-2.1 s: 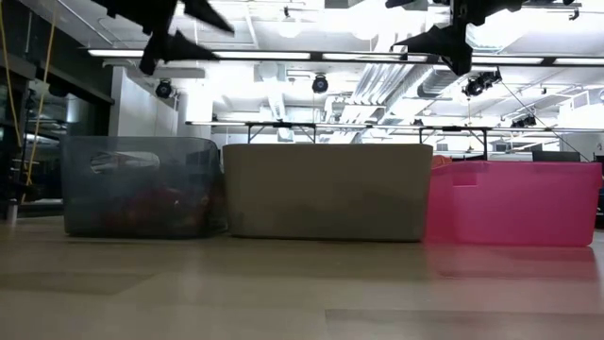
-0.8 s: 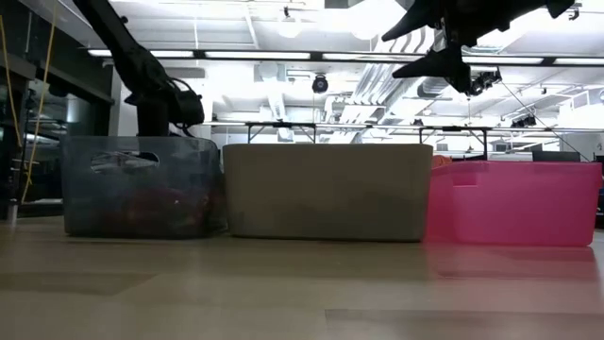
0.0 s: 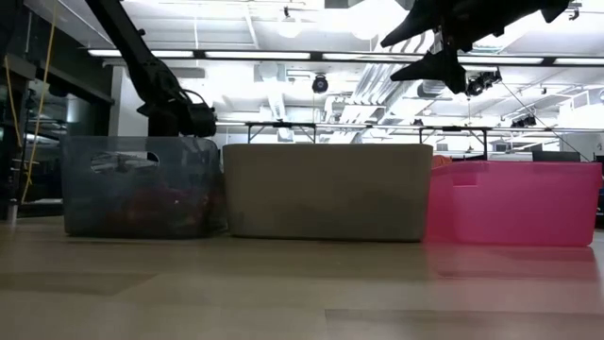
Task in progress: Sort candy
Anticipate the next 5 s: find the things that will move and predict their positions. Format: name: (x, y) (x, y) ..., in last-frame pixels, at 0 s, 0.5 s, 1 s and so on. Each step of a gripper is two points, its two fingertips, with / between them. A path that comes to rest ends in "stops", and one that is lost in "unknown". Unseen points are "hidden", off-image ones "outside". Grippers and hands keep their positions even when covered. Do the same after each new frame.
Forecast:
red candy packet: hidden hidden hidden hidden hidden hidden hidden (227, 66) (194, 106) (158, 174) (147, 186)
robot's left gripper: (161, 203)/(162, 203) (188, 148)/(188, 148) (202, 106)/(202, 106) (196, 174)/(205, 173) (193, 197)/(210, 197) (189, 210)/(201, 211) (218, 155)/(218, 155) (224, 53)/(224, 53) (197, 90)/(199, 85) (184, 84)/(181, 58) outside
robot's right gripper: (382, 48)/(391, 79) (382, 49)/(392, 80) (382, 50)/(391, 80) (382, 47)/(391, 80) (384, 45)/(392, 79) (384, 45)/(392, 80) (386, 49)/(394, 83) (392, 43)/(396, 79) outside/(384, 42) outside/(385, 10) outside/(385, 11)

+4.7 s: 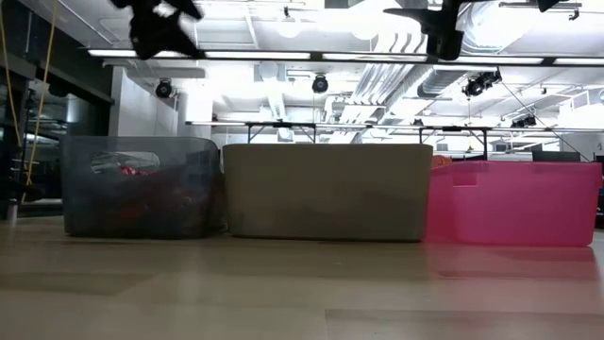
red candy packet: hidden hidden hidden hidden hidden hidden hidden hidden hidden (340, 33) (215, 8)
robot's left gripper: (203, 56)/(203, 22) outside (205, 30)/outside (195, 24)/outside (194, 29)/outside (194, 33)/outside (194, 33)/outside (187, 13)/outside (184, 13)/outside (184, 13)/outside (184, 21)/outside
robot's right gripper: outside/(385, 11) outside/(386, 7) outside/(385, 9) (385, 64)/(403, 94) (464, 181)/(495, 184) (480, 224)/(507, 217) (489, 225)/(492, 224) (476, 209)/(476, 209) (412, 128)/(412, 128) (350, 39)/(350, 39) outside

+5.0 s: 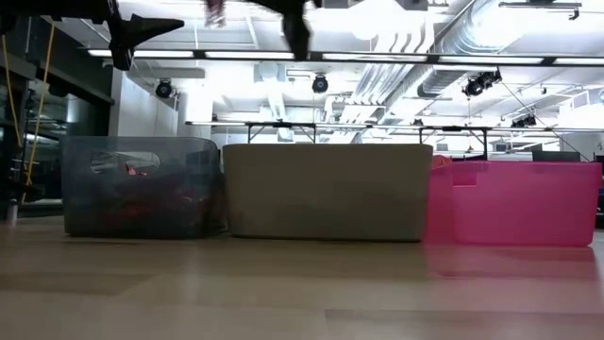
red candy packet: (215, 8) (175, 117) (151, 182) stops
robot's left gripper: (184, 21)/outside (184, 22)/outside (184, 22)/outside (184, 22)/outside (184, 23)/outside (184, 23)/outside (200, 31)/outside (194, 12)/outside outside outside outside
robot's right gripper: outside (180, 63)/(182, 66) (183, 57)/(204, 91) (303, 50)/(310, 74) (409, 37)/(415, 73) (414, 18)/(416, 55) (413, 16)/(416, 54) (413, 17)/(416, 54) (415, 22)/(417, 58) (417, 29)/(420, 64) (420, 36)/(424, 70)

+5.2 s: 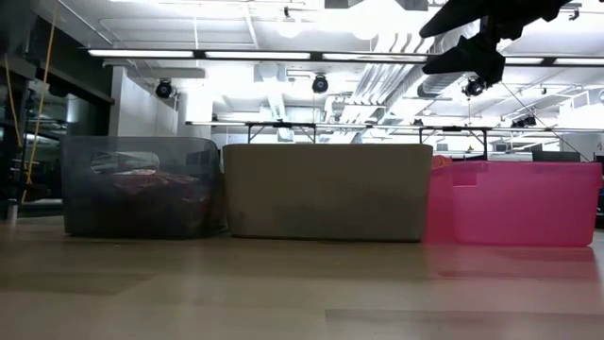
red candy packet: (151, 182) (151, 182) (151, 182) (151, 182) (151, 182) (132, 181) stops
red candy packet: hidden hidden (180, 99) (187, 124) (197, 162) (182, 180) stops
robot's left gripper: outside outside (187, 88)/(187, 87) (180, 116)/(181, 107) (190, 69)/(190, 41) (222, 19)/outside outside outside (231, 45)/(239, 20) (229, 54)/(238, 29) (230, 53)/(238, 28)
robot's right gripper: (421, 38)/(424, 71) (422, 39)/(425, 73) (421, 38)/(426, 73) (421, 38)/(426, 74) (420, 38)/(426, 74) (409, 4)/(413, 46) outside (376, 89)/(399, 99) (413, 168)/(435, 172) (450, 210)/(473, 209) (431, 215)/(451, 220)

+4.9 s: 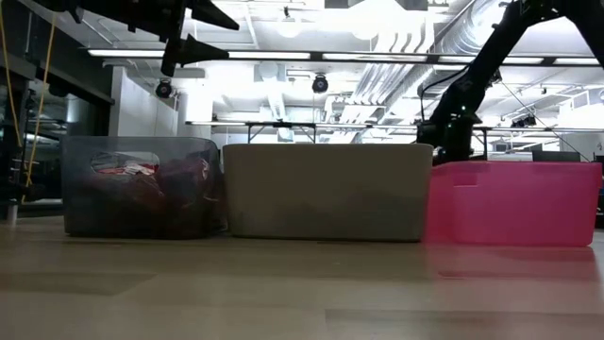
red candy packet: (132, 181) (132, 181) (132, 181) (132, 181) (132, 181) (132, 181) (132, 181) (132, 181) (128, 187) (123, 196) (123, 196)
red candy packet: hidden hidden hidden hidden hidden (385, 108) (335, 89) (251, 70) (172, 116) (145, 189) (145, 189)
robot's left gripper: (230, 54)/(238, 29) (232, 51)/(239, 24) (231, 54)/(238, 27) (230, 57)/(237, 30) (218, 27)/outside outside outside outside outside outside outside
robot's right gripper: (437, 216)/(458, 218) (400, 206)/(418, 218) (398, 195)/(413, 199) (403, 210)/(416, 206) (413, 219)/(422, 217) (391, 140)/(392, 140) (354, 84)/(355, 85) (253, 50)/(253, 50) (195, 75)/(197, 77) (190, 47)/(213, 77) (345, 40)/(350, 78)

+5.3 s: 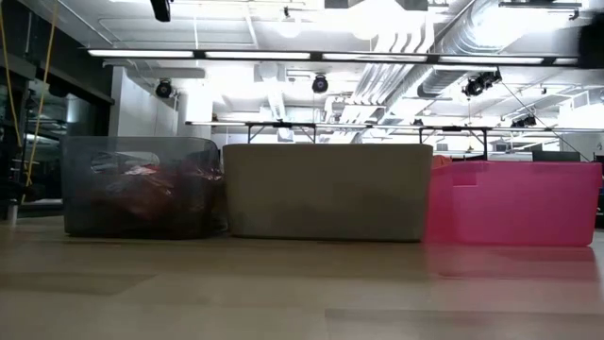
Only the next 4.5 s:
red candy packet: hidden hidden hidden hidden (590, 64) (405, 35) (306, 14) (348, 11) (331, 27) (235, 70)
robot's left gripper: outside outside outside outside outside outside outside (241, 31)/outside (243, 20)/outside outside
robot's right gripper: outside outside outside outside outside (327, 49)/(328, 50) (276, 5)/(276, 6) (350, 11)/(350, 12) (329, 16)/(329, 17) (226, 53)/(228, 57)

